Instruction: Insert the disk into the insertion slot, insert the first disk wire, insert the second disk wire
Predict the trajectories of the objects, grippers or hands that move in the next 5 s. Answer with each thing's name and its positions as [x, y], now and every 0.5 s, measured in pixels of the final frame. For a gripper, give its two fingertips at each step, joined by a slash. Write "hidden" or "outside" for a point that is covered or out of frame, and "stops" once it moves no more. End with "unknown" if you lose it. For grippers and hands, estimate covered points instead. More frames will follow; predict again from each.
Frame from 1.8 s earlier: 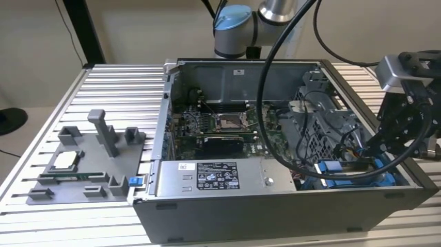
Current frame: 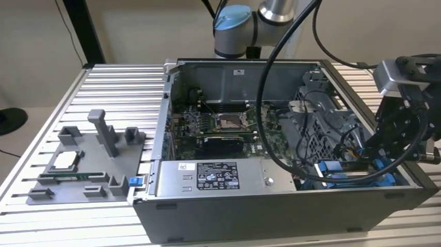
gripper: [370, 135]/[379, 161] [371, 149]/[371, 149] [374, 146]/[374, 146] [373, 145]/[373, 145] [368, 148]/[368, 148] [368, 150]/[368, 150] [369, 152]/[369, 152] [371, 157]/[371, 157] [368, 158]/[368, 158] [361, 158]/[361, 158] [362, 156]/[362, 156]

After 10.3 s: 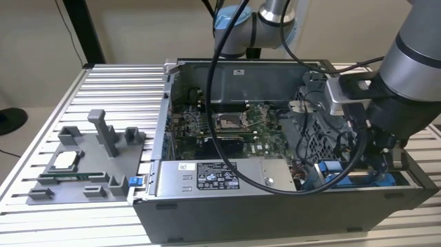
gripper: [357, 157]/[357, 157] [357, 157]/[357, 157] [357, 156]/[357, 156] [358, 156]/[358, 156] [358, 157]/[358, 157] [358, 157]/[358, 157] [357, 158]/[357, 158] [356, 160]/[356, 160] [356, 160]/[356, 160] [349, 136]/[369, 180] [352, 131]/[372, 176]

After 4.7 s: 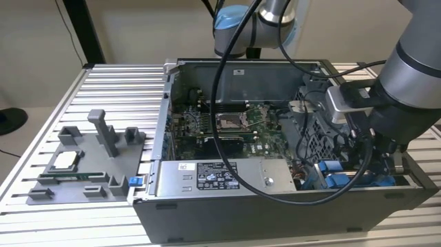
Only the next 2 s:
gripper: [350, 135]/[370, 179] [354, 129]/[374, 174] [359, 121]/[381, 167] [361, 118]/[383, 164] [361, 118]/[383, 164]

